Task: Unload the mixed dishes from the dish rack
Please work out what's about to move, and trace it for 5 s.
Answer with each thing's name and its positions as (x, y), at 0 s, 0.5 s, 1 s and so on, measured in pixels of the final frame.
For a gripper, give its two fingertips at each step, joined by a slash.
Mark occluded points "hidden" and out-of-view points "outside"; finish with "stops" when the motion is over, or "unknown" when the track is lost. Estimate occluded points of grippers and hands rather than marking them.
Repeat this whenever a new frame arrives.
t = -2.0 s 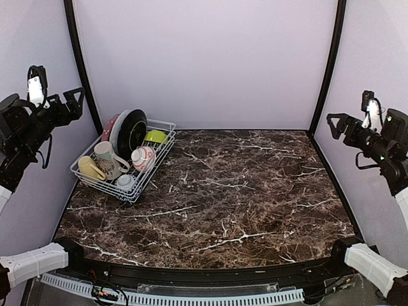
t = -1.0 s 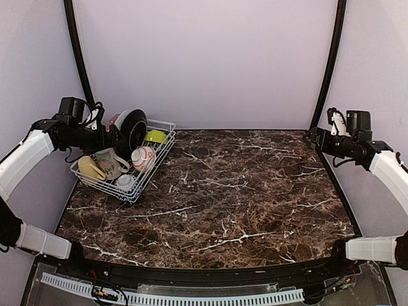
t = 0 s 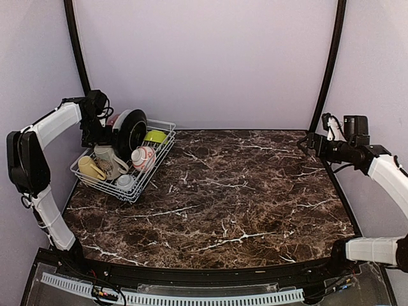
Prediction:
tall cream patterned mug: (109, 160) (109, 160) (108, 160) (105, 156) (108, 149) (127, 141) (137, 139) (146, 142) (157, 145) (159, 141) (174, 147)
robot's left gripper: (94, 147)/(116, 146) (96, 156)/(116, 155) (96, 155)/(115, 154) (90, 147)/(109, 145) (91, 141)/(109, 139) (108, 130)/(120, 127) (125, 134)/(134, 134) (124, 134)/(134, 134) (143, 138)/(149, 136) (146, 137)/(150, 134) (154, 141)/(157, 137)
robot's right gripper: (297, 143)/(315, 149) (289, 149)/(307, 155) (279, 150)/(296, 156) (267, 149)/(285, 154) (243, 157)/(261, 161) (192, 149)/(207, 156) (155, 135)/(159, 152) (160, 152)/(166, 169) (173, 136)/(174, 148) (172, 132)/(172, 140) (182, 134)/(182, 135)

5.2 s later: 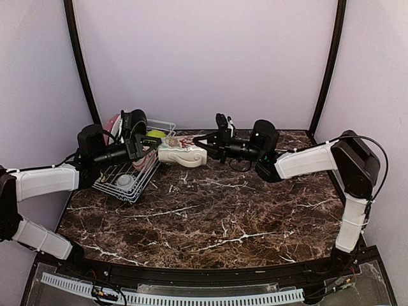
tall cream patterned mug: (182, 151) (252, 157) (291, 162) (304, 164) (293, 159) (289, 156) (287, 152) stops
robot's left gripper: (153, 145)/(160, 141) (139, 139)/(152, 136) (138, 138)/(152, 136) (137, 136)/(151, 135) (138, 138)/(152, 136) (134, 138)/(150, 136) (106, 139)/(128, 137) (77, 146)/(100, 141) (76, 162)/(97, 155) (80, 166)/(100, 159) (85, 167)/(101, 161)
robot's right gripper: (195, 140)/(195, 142) (253, 158)/(254, 158) (295, 160)/(297, 159) (299, 156)/(301, 156) (286, 152)/(287, 151) (281, 150)/(287, 148) (279, 138)/(294, 133) (280, 143)/(297, 136) (279, 137)/(297, 132) stops

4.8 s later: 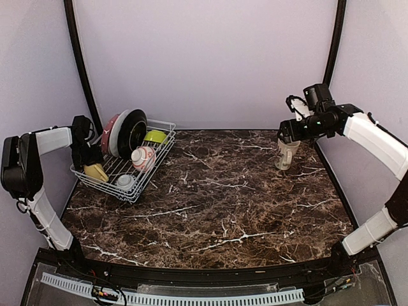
yellow mug: (94, 171) (96, 168) (94, 156) (107, 141) (135, 148) (164, 154) (181, 152) (189, 151) (211, 150) (234, 160) (249, 161)
robot's left gripper: (84, 168)/(101, 162) (85, 163)/(101, 157) (82, 149)/(98, 142) (93, 131)/(104, 124) (131, 132)/(137, 130) (157, 137)/(164, 132) (173, 137)/(180, 132) (179, 134)/(184, 130) (145, 131)/(161, 129) (121, 94)/(145, 96) (116, 107)/(141, 116)
robot's right gripper: (278, 135)/(297, 132) (278, 135)/(298, 132) (274, 133)/(293, 132) (250, 131)/(266, 135) (181, 149)/(189, 160) (180, 146)/(183, 159) (189, 143)/(188, 155) (193, 138)/(193, 139) (213, 141)/(214, 142) (224, 154)/(225, 154) (252, 147)/(254, 147)

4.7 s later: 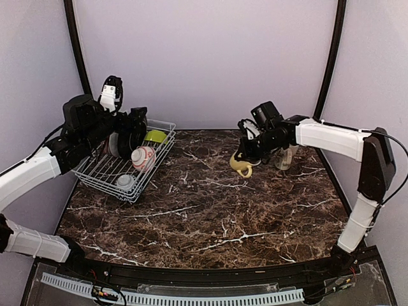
yellow mug: (242, 163) (252, 160) (262, 158) stops
robot's left gripper: (121, 104)/(146, 109) (115, 106)/(140, 114) (120, 108)/(144, 116) (120, 110)/(144, 118) (121, 110)/(145, 118) (121, 110)/(145, 119) (129, 119)/(152, 126) (121, 125)/(142, 127) (113, 132)/(126, 126) (123, 131)/(129, 128) (127, 132)/(130, 131)
robot's right gripper: (236, 157)/(237, 157) (252, 151)/(254, 150) (257, 157)/(258, 157) (256, 159)/(257, 159) (257, 159)/(260, 158) (254, 152)/(264, 149) (251, 152)/(265, 148) (253, 138)/(272, 135) (251, 134)/(271, 132) (244, 135)/(264, 133) (243, 132)/(263, 130)

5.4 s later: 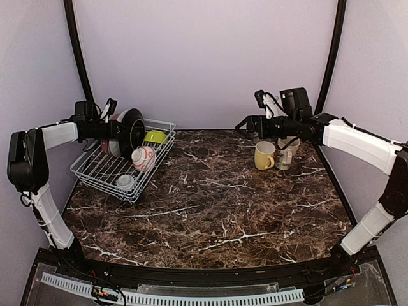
black plate with striped rim and cream centre: (131, 135) (130, 134) (128, 132) (125, 126) (135, 125) (160, 150) (170, 175) (181, 179) (185, 177) (199, 177) (229, 183)
robot's left gripper: (129, 130)/(129, 130) (127, 129)/(128, 129) (124, 127)/(125, 126) (117, 117)/(118, 117) (128, 112)/(129, 112) (167, 149)/(168, 150) (184, 178)/(184, 180) (188, 182)/(189, 183) (189, 182)/(189, 185) (186, 159)/(196, 186) (156, 125)/(175, 145)
robot's right gripper: (237, 129)/(256, 128) (236, 126)/(255, 125) (239, 123)/(258, 122) (238, 124)/(257, 124) (233, 127)/(251, 131) (225, 130)/(240, 144) (206, 148)/(218, 163) (196, 160)/(203, 170) (199, 170)/(199, 170) (216, 164)/(216, 164) (262, 180)/(262, 180)

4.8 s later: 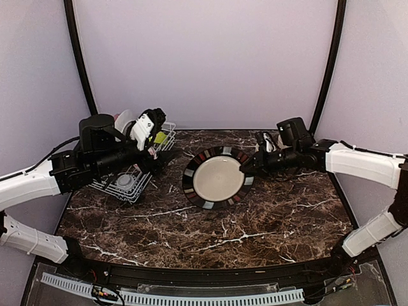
black plate with striped rim and cream centre: (218, 178) (253, 194) (270, 204) (271, 207) stops
robot's left gripper: (161, 129)/(179, 152) (151, 122)/(171, 139) (147, 121)/(166, 135) (136, 117)/(156, 128) (108, 115)/(126, 115) (112, 118)/(122, 114) (120, 120)/(124, 119) (121, 120)/(124, 119) (120, 119)/(123, 118) (117, 103)/(118, 102) (115, 121)/(124, 118)
robot's right gripper: (241, 168)/(242, 169) (284, 196)/(284, 196) (291, 201)/(291, 202) (292, 201)/(297, 206) (297, 182)/(308, 192) (299, 172)/(312, 182) (295, 159)/(307, 167) (285, 157)/(298, 166) (286, 153)/(299, 162) (283, 150)/(296, 158) (281, 150)/(294, 159)

